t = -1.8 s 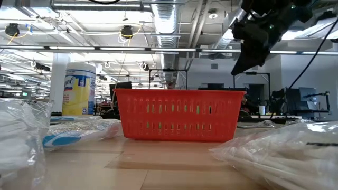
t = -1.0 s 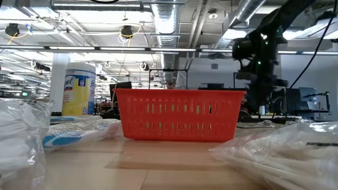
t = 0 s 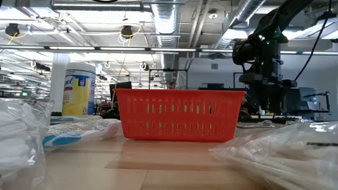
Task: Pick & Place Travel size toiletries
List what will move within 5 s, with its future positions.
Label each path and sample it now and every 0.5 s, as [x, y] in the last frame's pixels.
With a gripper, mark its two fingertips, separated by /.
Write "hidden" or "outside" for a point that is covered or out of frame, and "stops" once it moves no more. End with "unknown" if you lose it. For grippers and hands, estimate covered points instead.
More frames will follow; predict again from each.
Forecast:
clear packet with dark items: [256, 125] [256, 125] [254, 125] [253, 125] [251, 125] [251, 124] [252, 124] [251, 119] [257, 123] stops
robot's right gripper: [262, 110]/[270, 110] [262, 120]/[271, 120] [259, 127]/[266, 127] [255, 124]/[261, 123] [251, 123]/[258, 123] [252, 123]/[255, 123] [255, 123]/[257, 123] [258, 118]/[259, 118] [248, 95]/[248, 95] [258, 112]/[259, 112] [254, 114]/[266, 115]

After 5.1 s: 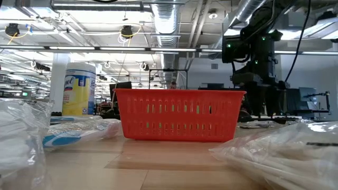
clear packet with dark items: [258, 125] [256, 125] [259, 125] [258, 118] [242, 98] [222, 66] [204, 60] [185, 58] [186, 82] [189, 96] [191, 103]
robot's right gripper: [257, 117]/[269, 117] [261, 127]/[270, 126] [267, 127]/[268, 127] [268, 123]/[269, 122] [251, 100]/[252, 100] [232, 71]/[233, 72] [212, 49]/[212, 52] [201, 69]/[201, 70] [206, 92]/[205, 92] [210, 105]/[209, 104] [208, 106]/[208, 105]

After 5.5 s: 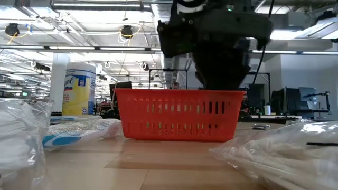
clear packet with dark items: [193, 111] [194, 117] [192, 123] stops
robot's right gripper: [216, 128]/[215, 127] [217, 129]/[214, 127] [204, 102]/[201, 101] [206, 85]/[203, 82] [207, 55]/[204, 50] [220, 33]/[217, 29] outside [254, 27]/[250, 24] [260, 31]/[258, 33] [259, 70]/[260, 72] [253, 89]/[254, 89]

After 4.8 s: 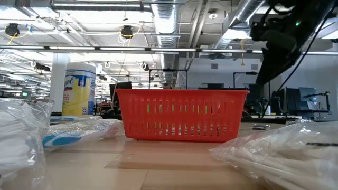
robot's right gripper: [256, 85]/[259, 85] [261, 96]/[265, 96] [260, 96]/[264, 97] [284, 103]/[288, 103] [309, 104]/[313, 103] [307, 112]/[312, 111] [309, 116]/[314, 114] [306, 118]/[315, 117] [299, 127]/[316, 125] [293, 115]/[308, 113] [301, 123]/[318, 121]

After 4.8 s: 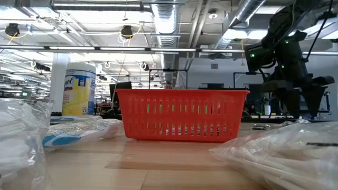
clear packet with blue item: [298, 124] [297, 124] [294, 123] [289, 121] [256, 71] [230, 31] hidden hidden hidden [171, 3] [170, 6]
robot's right gripper: [298, 119]/[314, 116] [291, 127]/[308, 126] [298, 127]/[303, 126] [298, 120]/[298, 120] [262, 78]/[262, 78] [224, 22]/[224, 22] outside outside outside outside outside

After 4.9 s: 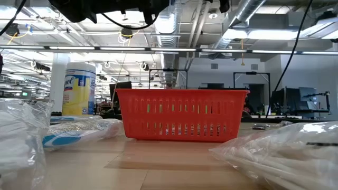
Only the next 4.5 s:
clear packet with blue item: [171, 5] [164, 8] [155, 16] [159, 29] [164, 46] [165, 74] [160, 87] hidden hidden hidden
robot's left gripper: outside outside [159, 21]/[159, 21] [159, 26]/[159, 26] [164, 64]/[164, 64] [167, 82]/[168, 82] [160, 97]/[160, 97] [167, 97]/[167, 97] [167, 101]/[168, 102] [166, 101]/[168, 102]
robot's right gripper: outside outside [224, 21]/[223, 24] [244, 31]/[238, 32] [280, 12]/[266, 20] [282, 11]/[269, 19] [279, 16]/[266, 24] stops

